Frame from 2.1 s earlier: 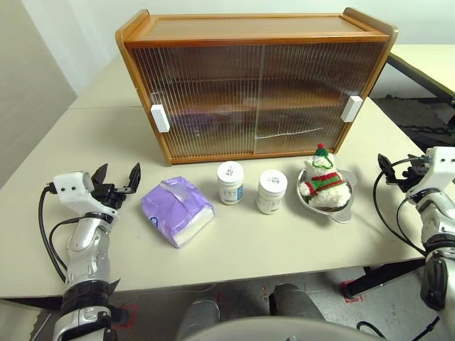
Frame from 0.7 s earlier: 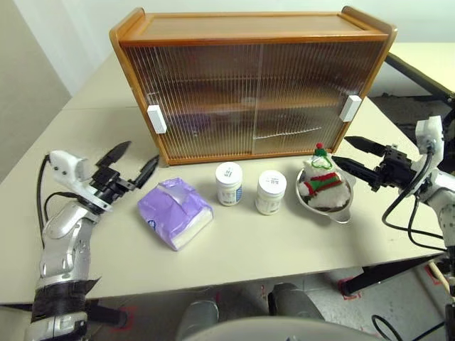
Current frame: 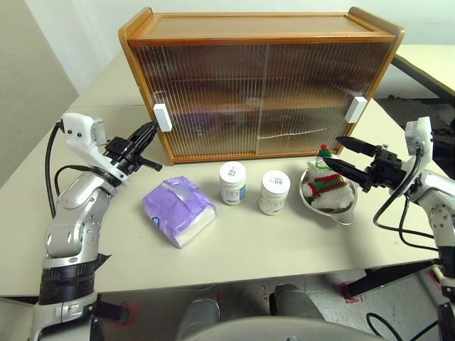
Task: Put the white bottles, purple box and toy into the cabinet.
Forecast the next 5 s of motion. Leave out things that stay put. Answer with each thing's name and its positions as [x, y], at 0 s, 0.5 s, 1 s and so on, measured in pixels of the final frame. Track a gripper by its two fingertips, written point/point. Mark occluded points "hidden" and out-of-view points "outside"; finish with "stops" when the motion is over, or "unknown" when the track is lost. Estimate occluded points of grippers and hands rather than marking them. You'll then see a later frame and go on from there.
ribbed glass sliding door with white handle: [205, 99] [205, 99] [205, 99] [210, 98] [216, 97] [238, 96] [266, 94] [282, 93] [286, 92] [287, 92] [295, 94]
left gripper: [154, 121]/[158, 124] [152, 114]/[156, 115] [141, 114]/[144, 116] [151, 116]/[154, 117] [163, 118]/[166, 120] [184, 117]/[187, 119] [212, 110]/[214, 113] [231, 115]/[233, 118] [234, 115]/[236, 118] [223, 105]/[227, 110] [184, 113]/[198, 131]

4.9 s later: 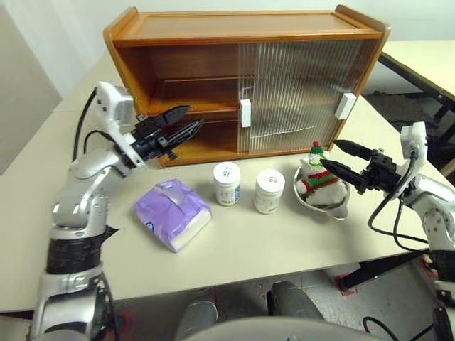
ribbed glass sliding door with white handle: [291, 93] [307, 95] [308, 95] [302, 94] [296, 93] stops
purple tissue pack: [174, 215] [183, 210] [182, 210] [180, 211] [178, 212] [181, 197] [188, 162] [196, 127] [197, 96] [200, 92] [200, 76]
white bottle with blue label: [227, 184] [237, 183] [237, 183] [233, 183] [230, 183] [228, 184] [226, 184] [224, 185] [231, 180] stops
white bottle with pale label: [269, 191] [279, 193] [278, 192] [275, 192] stops
left gripper: [190, 107]/[204, 119] [164, 140]/[174, 177] [163, 178]/[152, 220] [176, 189]/[160, 234] [189, 200]/[168, 249] [196, 187]/[178, 225] [200, 151]/[184, 185] [203, 116]/[191, 144] [204, 72]/[208, 96] [207, 70]/[212, 90] [207, 60]/[210, 81]
right gripper: [333, 141]/[320, 161] [319, 139]/[308, 158] [317, 139]/[307, 158] [319, 139]/[308, 158] [321, 139]/[309, 158] [323, 138]/[311, 157] [321, 137]/[308, 156] [318, 136]/[306, 156] [316, 137]/[304, 156] stops

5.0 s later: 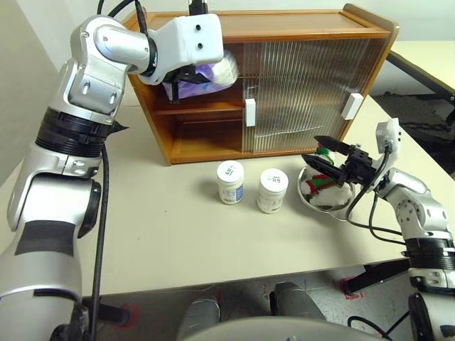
purple tissue pack: [200, 76] [192, 89] [195, 85] [204, 85] [206, 82] [209, 82] [212, 82] [211, 79] [211, 76] stops
left gripper: [207, 60]/[210, 81] [198, 80]/[204, 102] [192, 78]/[209, 100] [193, 71]/[226, 100] [194, 72]/[226, 98] [207, 83]/[225, 97] [220, 94]/[223, 96] [219, 92]/[223, 94] [220, 87]/[223, 88] [217, 91]/[223, 99] [206, 117]/[218, 137]

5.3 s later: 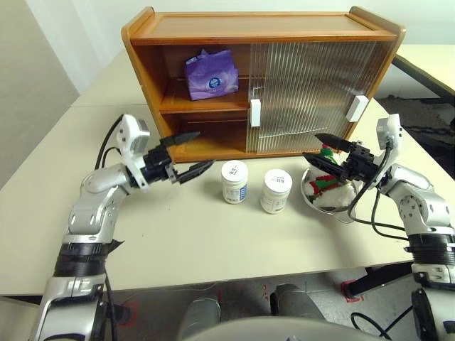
ribbed glass sliding door with white handle: [303, 95] [300, 94] [296, 94] stops
purple tissue pack: [210, 75] [208, 75] [205, 75] stops
white bottle with blue label: [235, 182] [233, 182] [230, 183] [228, 183] [227, 182] [214, 168] [211, 144] [198, 131] [200, 129] [201, 128] [206, 130]
left gripper: [200, 133]/[215, 161] [206, 154]/[219, 182] [213, 164]/[224, 192] [220, 171]/[230, 198] [224, 172]/[234, 197] [208, 163]/[223, 180] [204, 143]/[223, 153] [189, 129]/[211, 133] [191, 129]/[212, 132] [192, 129]/[213, 132] [197, 129]/[218, 133]
right gripper: [315, 135]/[302, 153] [315, 137]/[303, 157] [314, 140]/[304, 162] [314, 142]/[305, 167] [313, 143]/[304, 168] [312, 143]/[304, 167] [308, 141]/[300, 166] stops

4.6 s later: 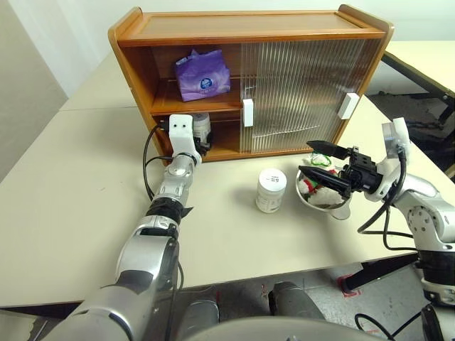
ribbed glass sliding door with white handle: [294, 93] [294, 93] [294, 93] [297, 94] [299, 94] [296, 94] [295, 94] [289, 93] [283, 92] [286, 92] [293, 93]
purple tissue pack: [203, 75] [203, 75] [203, 75] [206, 76] [208, 76] [206, 76] [204, 76] [197, 77] [192, 78] [195, 77] [203, 76]
white bottle with blue label: [200, 128] [208, 130] [209, 129] [215, 130] [219, 131] [217, 131] [220, 131] [230, 130] [231, 129] [234, 129] [240, 129]
left gripper: [191, 129]/[212, 132] [198, 129]/[220, 133] [195, 126]/[224, 130] [186, 134]/[216, 137] [185, 138]/[203, 141] [190, 135]/[196, 136] [201, 127]/[206, 128] [214, 125]/[219, 126] [209, 126]/[213, 127] [206, 135]/[211, 140] [219, 163]/[227, 186]

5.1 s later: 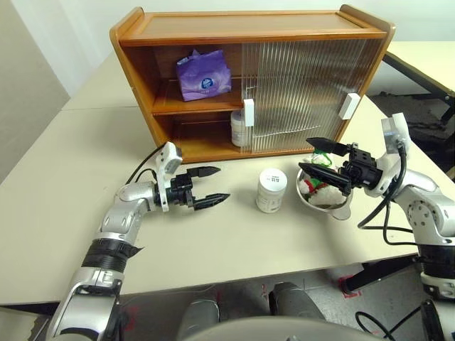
ribbed glass sliding door with white handle: [294, 93] [289, 92] [286, 92] [281, 92] [278, 91] [280, 91] [284, 91] [287, 92] [287, 92] [286, 92] [283, 92]
purple tissue pack: [204, 75] [198, 76] [194, 77] [189, 77] [186, 77] [188, 77] [193, 76] [196, 76] [196, 76] [194, 77] [191, 77]
white bottle with blue label: [241, 129] [237, 129] [234, 129] [230, 129] [227, 129] [229, 129] stops
white bottle with pale label: [271, 190] [267, 190] [265, 190] [263, 190] [249, 180] [229, 164] [210, 148] [196, 135] [194, 131] stops
left gripper: [221, 169]/[230, 195] [246, 180]/[251, 210] [254, 179]/[260, 208] [260, 178]/[269, 206] [248, 171]/[258, 193] [225, 158]/[240, 173] [204, 145]/[223, 155] [187, 134]/[209, 139] [184, 130]/[206, 134] [184, 127]/[206, 131] [182, 127]/[208, 130]
right gripper: [306, 140]/[299, 164] [309, 142]/[300, 166] [311, 143]/[302, 167] [314, 142]/[305, 166] [315, 141]/[305, 166] [313, 142]/[303, 165] [311, 142]/[301, 166] stops

